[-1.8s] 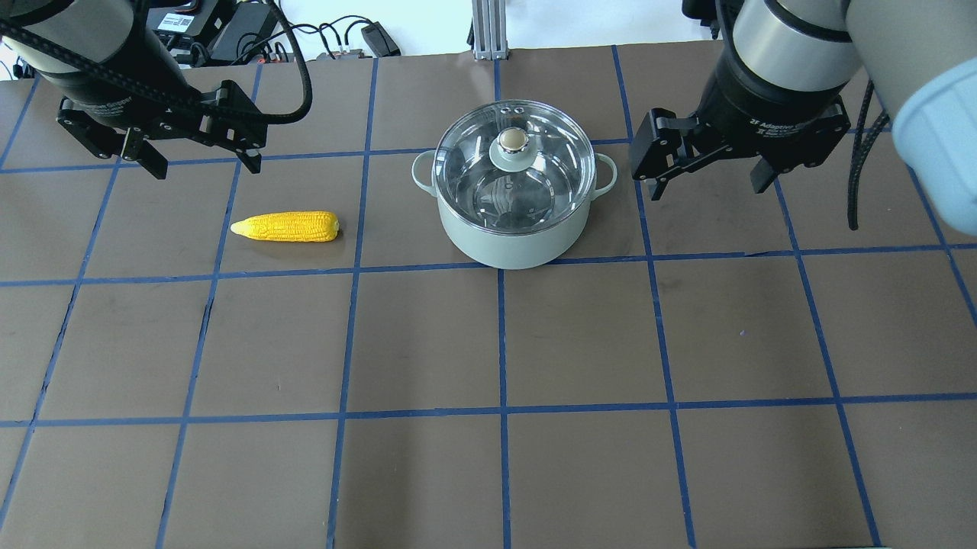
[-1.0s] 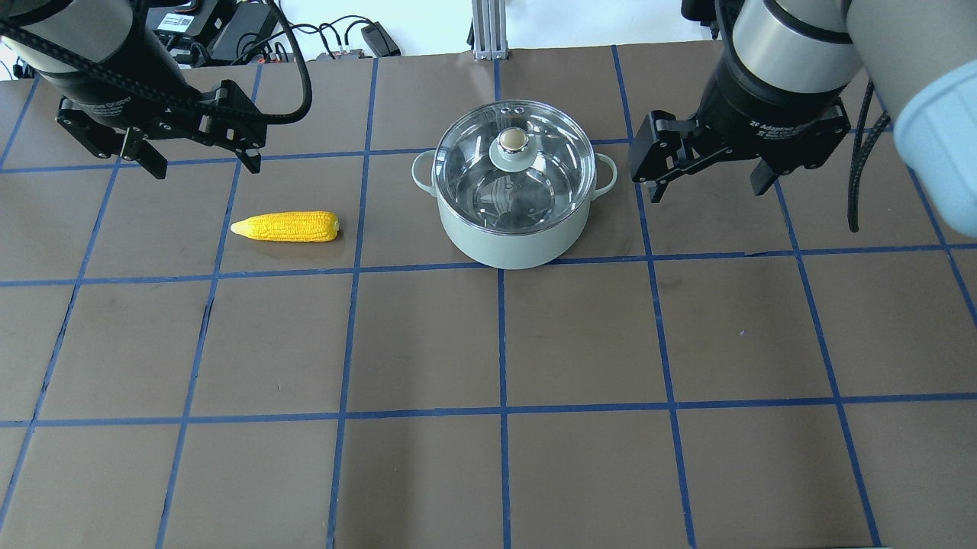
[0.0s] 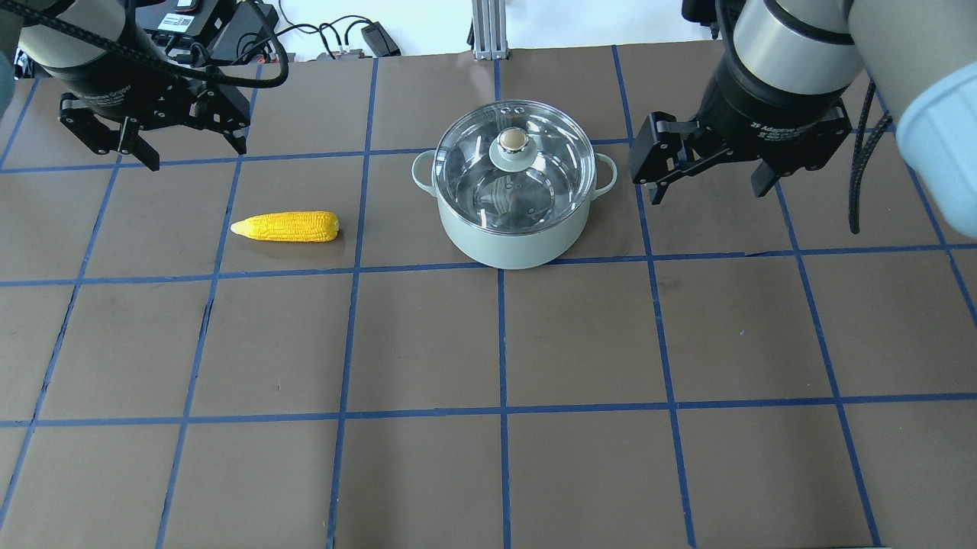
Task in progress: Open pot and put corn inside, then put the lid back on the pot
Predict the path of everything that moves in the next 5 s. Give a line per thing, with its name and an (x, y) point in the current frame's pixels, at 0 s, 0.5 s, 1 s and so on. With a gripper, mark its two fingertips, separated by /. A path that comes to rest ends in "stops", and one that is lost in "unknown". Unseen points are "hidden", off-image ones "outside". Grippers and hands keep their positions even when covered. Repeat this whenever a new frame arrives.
glass pot lid: (514, 166) (514, 166) (514, 166) (514, 166) (514, 166) (514, 166) (514, 164) (516, 156) (574, 150) (661, 159) (699, 189)
robot's left gripper: (162, 164)/(241, 148) (177, 178)/(249, 149) (174, 178)/(233, 137) (155, 192)/(198, 142) (184, 212)/(205, 162) (217, 239)/(228, 195) (242, 254)/(249, 212) (260, 244)/(267, 201) (277, 240)/(286, 197) (288, 243)/(297, 201) (294, 247)/(303, 206)
robot's right gripper: (656, 194)/(750, 188) (654, 193)/(748, 186) (600, 129)/(683, 125) (506, 116)/(569, 121) (487, 127)/(546, 132) (489, 138)/(535, 141) (496, 145)/(531, 147) (499, 135)/(531, 136) (532, 113)/(570, 113) (656, 130)/(701, 131) (687, 161)/(733, 161)

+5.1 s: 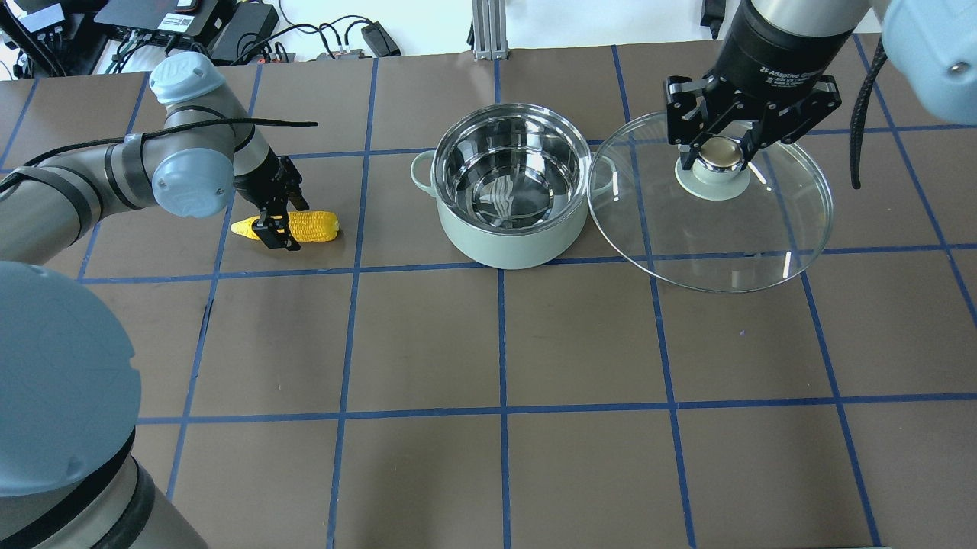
yellow corn cob: (287, 227) (287, 229) (287, 198) (322, 144) (405, 117) (467, 120) (491, 123) (498, 130) (502, 136) (514, 166) (516, 180)
robot's left gripper: (295, 247)/(304, 208) (301, 241)/(305, 221) (301, 221)/(303, 206) (337, 146)/(339, 129) (427, 124)/(427, 105) (488, 127)/(487, 109) (515, 129)/(512, 112) (520, 135)/(517, 119) (524, 141)/(520, 124) (533, 150)/(523, 114) (520, 138)/(512, 95)

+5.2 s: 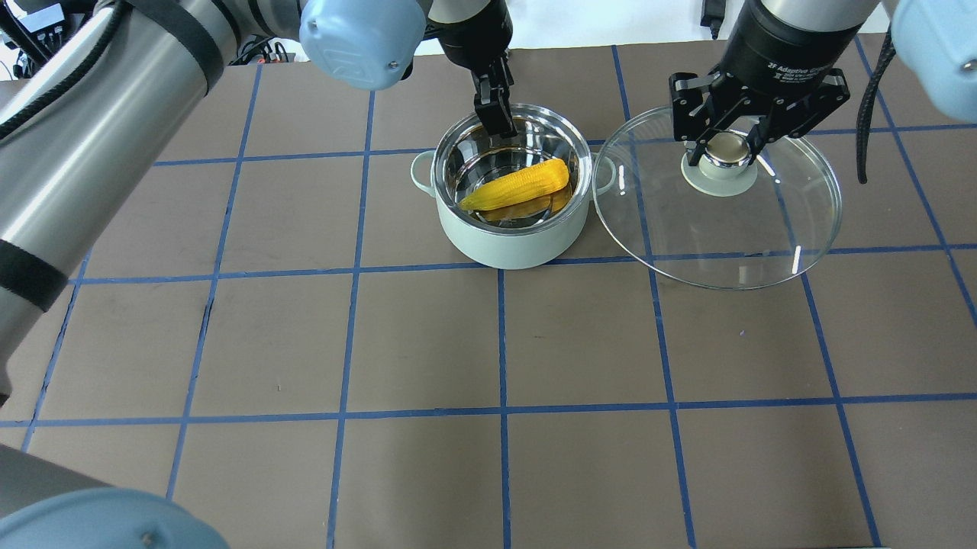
glass pot lid: (718, 192) (686, 156) (559, 138) (523, 145) (518, 153) (514, 157) (511, 160) stops
robot's left gripper: (506, 133)/(503, 86) (364, 126)/(370, 69) (226, 137)/(265, 75) (185, 130)/(255, 81) (185, 126)/(266, 99) (191, 132)/(273, 123) (189, 133)/(271, 126) (195, 131)/(275, 128) (200, 132)/(280, 128) (199, 139)/(279, 136) (202, 143)/(281, 139)
robot's right gripper: (693, 159)/(740, 158) (666, 127)/(710, 125) (535, 107)/(572, 107) (506, 120)/(539, 121) (504, 127)/(537, 129) (498, 136)/(531, 138) stops

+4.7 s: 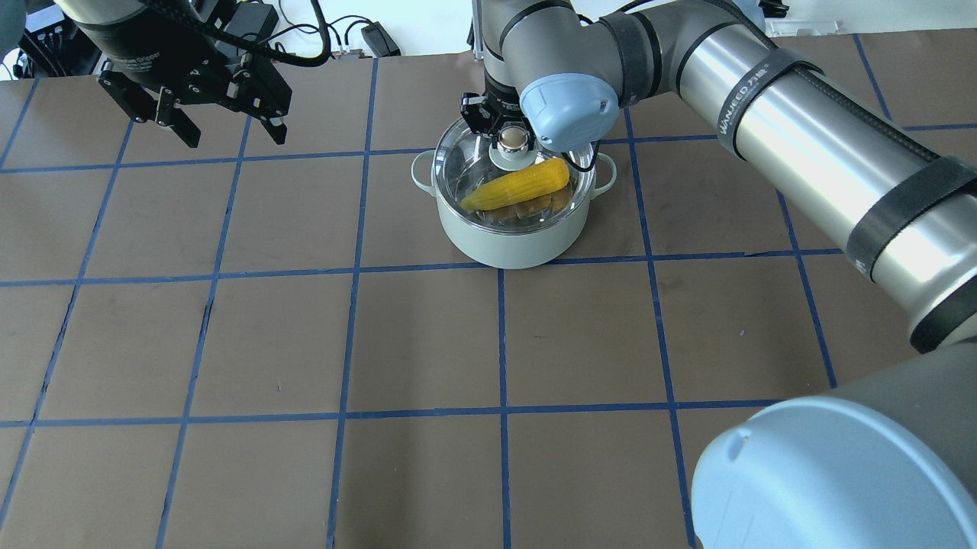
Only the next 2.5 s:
robot's right gripper: (500, 144)/(531, 146) (490, 134)/(544, 135) (549, 111)/(620, 107) (666, 149)/(752, 145) (674, 156)/(763, 153) (676, 158)/(765, 153)

